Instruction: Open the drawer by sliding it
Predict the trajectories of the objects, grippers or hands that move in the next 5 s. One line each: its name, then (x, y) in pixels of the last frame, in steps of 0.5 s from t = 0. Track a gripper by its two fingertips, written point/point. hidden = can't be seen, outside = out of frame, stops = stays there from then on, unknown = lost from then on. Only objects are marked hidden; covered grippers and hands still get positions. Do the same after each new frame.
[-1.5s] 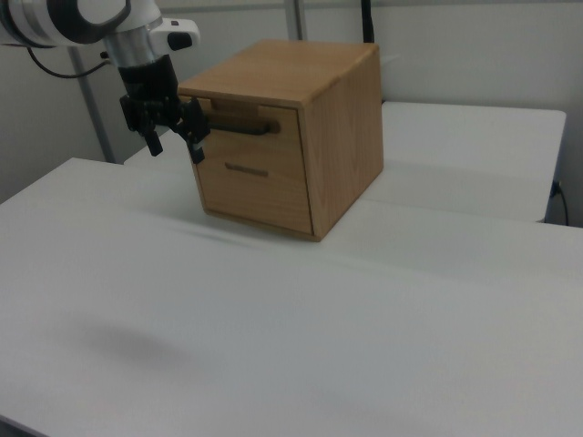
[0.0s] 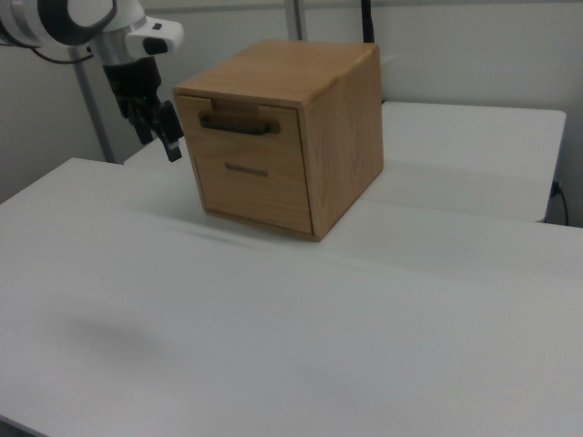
wooden drawer with black handle: (241, 137) (241, 137) (241, 137) (241, 137) (241, 137) (241, 137) (241, 137) (238, 142) (227, 152) (215, 161) (209, 167)
gripper: (176, 158)/(150, 143) (178, 138)/(177, 106) (208, 127)/(211, 107) (229, 139)/(232, 119) (236, 140)/(240, 121) (242, 135)/(244, 122) (240, 135)/(242, 124) (239, 135)/(240, 128) (213, 155)/(214, 149) (193, 172)/(194, 166) (180, 182)/(182, 176)

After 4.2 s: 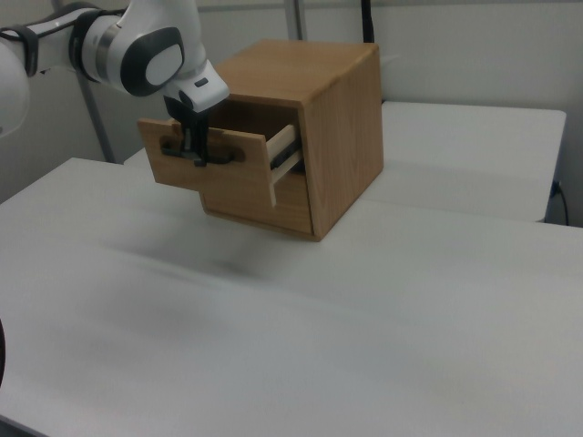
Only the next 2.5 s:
wooden drawer with black handle: (219, 158) (212, 164) (205, 170) stops
gripper: (202, 165)/(203, 158) (186, 177)/(188, 172) (176, 185)/(177, 180) (168, 194)/(172, 177) (163, 186)/(163, 160) (163, 159)/(152, 134)

